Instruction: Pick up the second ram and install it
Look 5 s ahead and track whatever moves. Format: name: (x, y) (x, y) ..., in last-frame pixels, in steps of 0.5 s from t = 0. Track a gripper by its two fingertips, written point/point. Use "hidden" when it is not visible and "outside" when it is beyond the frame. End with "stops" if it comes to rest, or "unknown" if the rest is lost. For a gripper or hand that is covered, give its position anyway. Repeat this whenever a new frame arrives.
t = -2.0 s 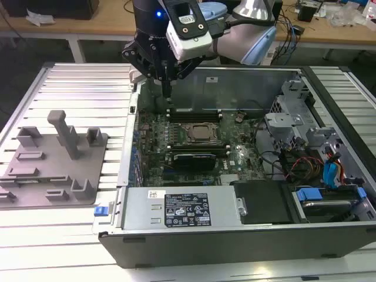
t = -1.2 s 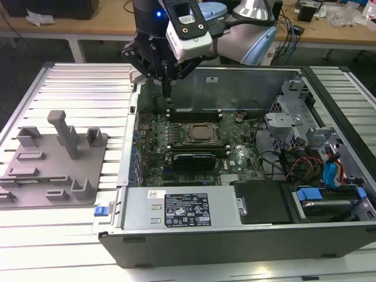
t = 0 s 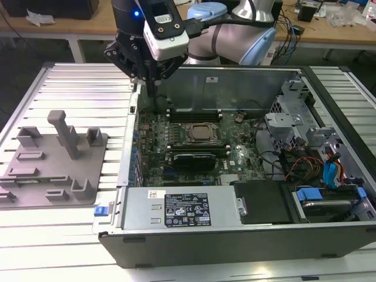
gripper: (154, 104)/(154, 104) (146, 104)/(146, 104) (140, 104)/(140, 104) (134, 104)/(134, 104) (129, 105)/(129, 105) (122, 105)/(122, 105) (113, 105)/(113, 105) (103, 106)/(103, 106) (94, 106)/(94, 106) (85, 107)/(85, 107) (67, 109)/(67, 109)

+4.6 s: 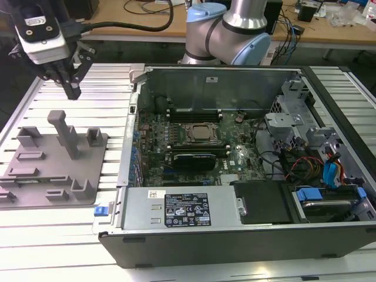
gripper: (82, 107)/(82, 107) (65, 109)/(65, 109) (57, 112)/(57, 112) (52, 114)/(52, 114) (45, 118)/(45, 118) (39, 124)/(39, 124) (34, 131)/(34, 131) (32, 138)/(32, 138) (30, 142)/(30, 142) stops

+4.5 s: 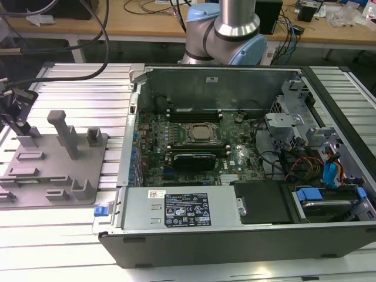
gripper: (29, 142)/(29, 142) (29, 142)/(29, 142) (29, 142)/(29, 142) (29, 142)/(29, 142) (29, 144)/(29, 144) (28, 145)/(28, 145) (28, 146)/(28, 146) (28, 147)/(28, 147) stops

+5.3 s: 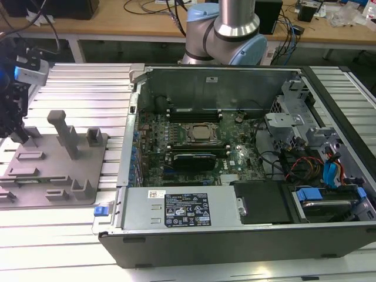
gripper: (27, 150)/(27, 150) (27, 151)/(27, 151) (28, 152)/(28, 152) (28, 156)/(28, 156) (27, 161)/(27, 161) (26, 165)/(26, 165) (28, 169)/(28, 169) (27, 171)/(27, 171) (27, 174)/(27, 174) (28, 176)/(28, 176) (27, 180)/(27, 180)

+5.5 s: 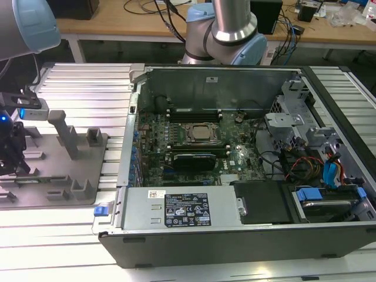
gripper: (28, 181)/(28, 181) (29, 180)/(27, 183) (30, 180)/(28, 187) (31, 183)/(28, 190) (31, 185)/(29, 192) (32, 185)/(29, 192) (31, 187)/(30, 190) stops

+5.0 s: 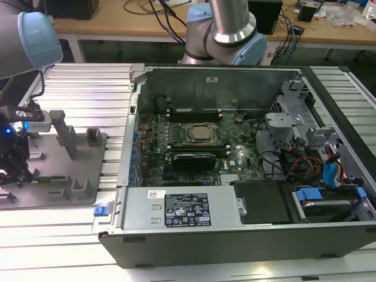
green RAM stick: (33, 180) (32, 178) (30, 176) (28, 173) (24, 169) (19, 163) (13, 155) (8, 147) (4, 140) (1, 129) (0, 120)
gripper: (31, 189)/(31, 189) (29, 187)/(29, 187) (28, 185)/(28, 185) (26, 183)/(26, 183) (22, 178)/(22, 178) (17, 171)/(17, 171) (10, 163)/(10, 163) (4, 156)/(4, 156) (0, 151)/(0, 151) outside outside

